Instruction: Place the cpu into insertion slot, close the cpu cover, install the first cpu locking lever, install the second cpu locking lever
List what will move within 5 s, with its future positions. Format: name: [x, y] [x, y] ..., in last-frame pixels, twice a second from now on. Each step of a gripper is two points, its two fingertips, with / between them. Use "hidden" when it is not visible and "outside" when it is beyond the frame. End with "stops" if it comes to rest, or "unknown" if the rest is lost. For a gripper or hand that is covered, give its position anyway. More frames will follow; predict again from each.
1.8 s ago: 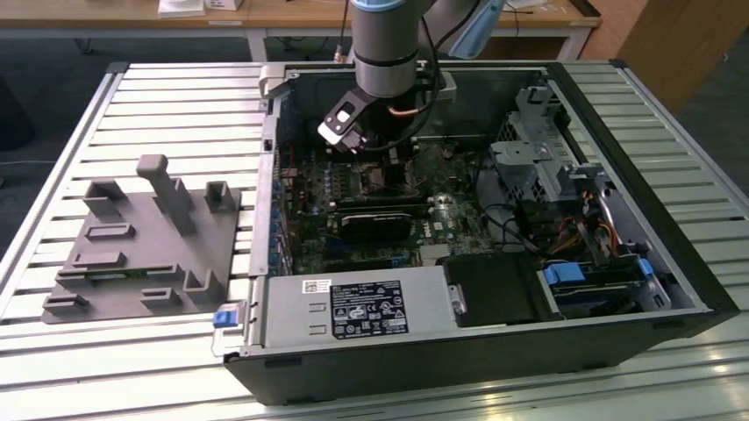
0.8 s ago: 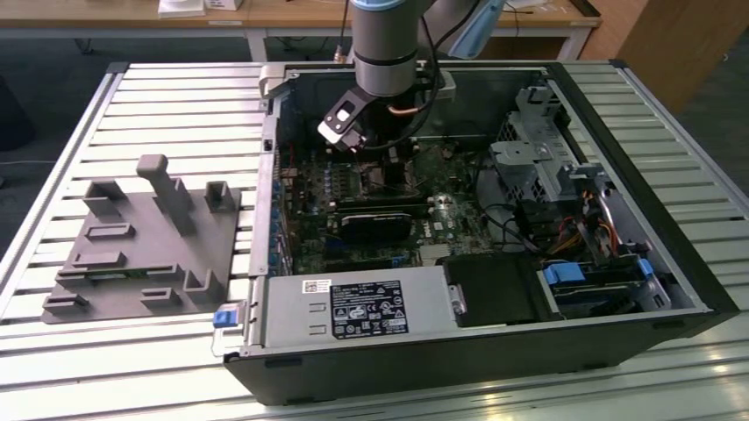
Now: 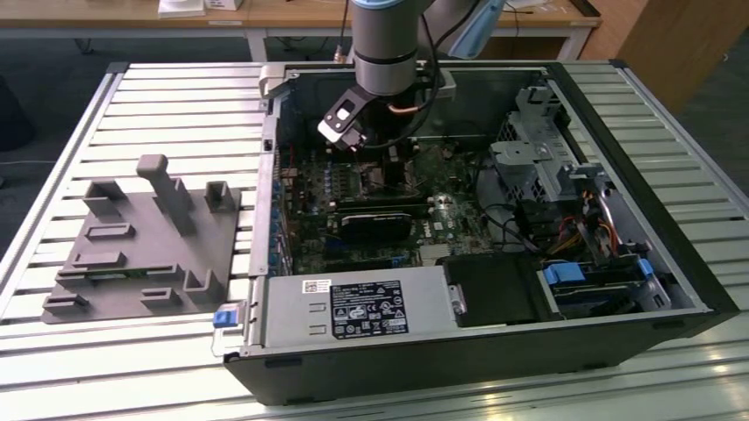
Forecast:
gripper: [389, 195]/[385, 172] [390, 193]/[385, 170] [390, 190]/[385, 167] [390, 186]/[387, 170] [389, 181]/[387, 173] [388, 176]/[388, 175] stops

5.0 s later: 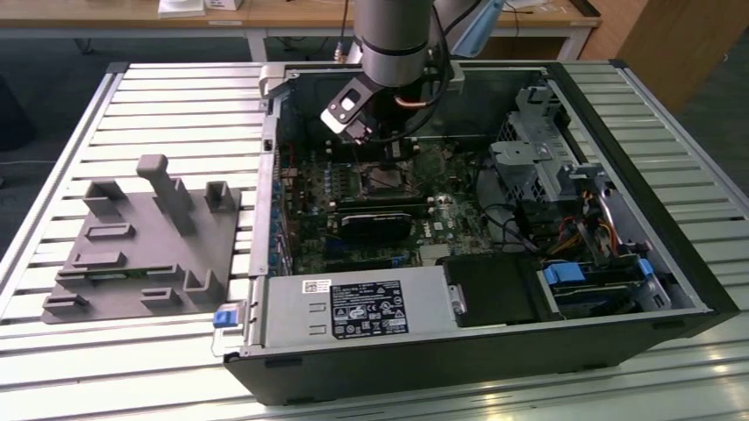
gripper: [387, 174]/[387, 174] [387, 173]/[387, 173] [387, 172]/[387, 172] [387, 171]/[387, 171] [387, 169]/[387, 169] [388, 166]/[388, 166] [388, 164]/[388, 163] [388, 159]/[388, 159] stops

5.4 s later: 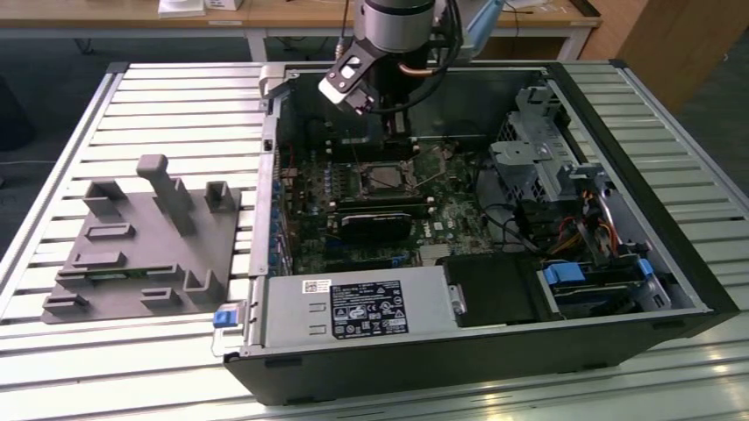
gripper: [389, 156]/[389, 155] [390, 157]/[390, 157] [391, 158]/[391, 158] [397, 158]/[397, 158] [403, 156]/[403, 156] [407, 152]/[407, 152] [412, 152]/[412, 152] [414, 153]/[413, 153] [415, 157]/[415, 157] [416, 159]/[416, 159] [422, 159]/[422, 158]

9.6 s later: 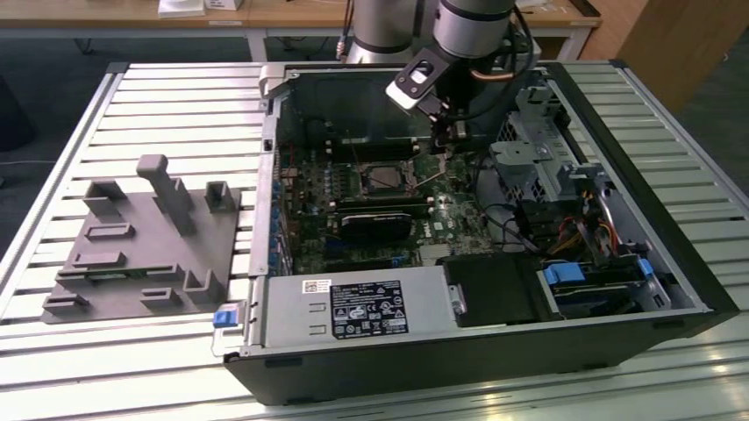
gripper: [434, 159]/[434, 159] [436, 159]/[436, 158] [439, 158]/[439, 158] [442, 158]/[442, 157] [444, 157]/[444, 157] [446, 158]/[446, 157] [449, 158]/[449, 158] stops

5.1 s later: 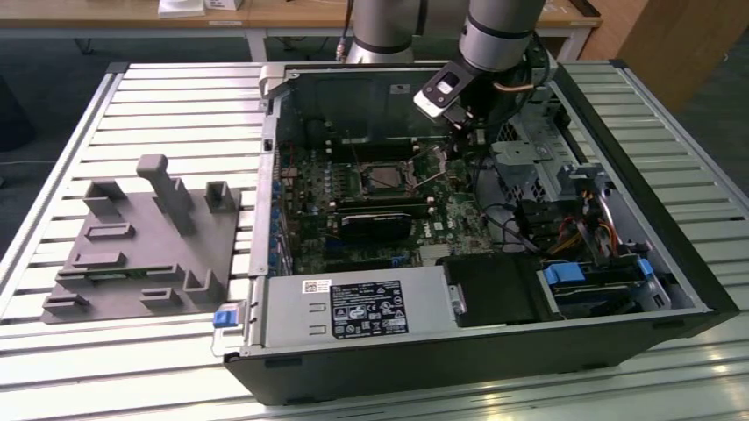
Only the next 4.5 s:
gripper: [451, 163]/[451, 162] [450, 163]/[450, 163] [448, 163]/[448, 163] [447, 163]/[447, 163] [446, 163]/[446, 162] [446, 162]/[446, 162] [444, 162]/[444, 162] [440, 162]/[440, 162] [435, 162]/[435, 162] [431, 163]/[431, 162]

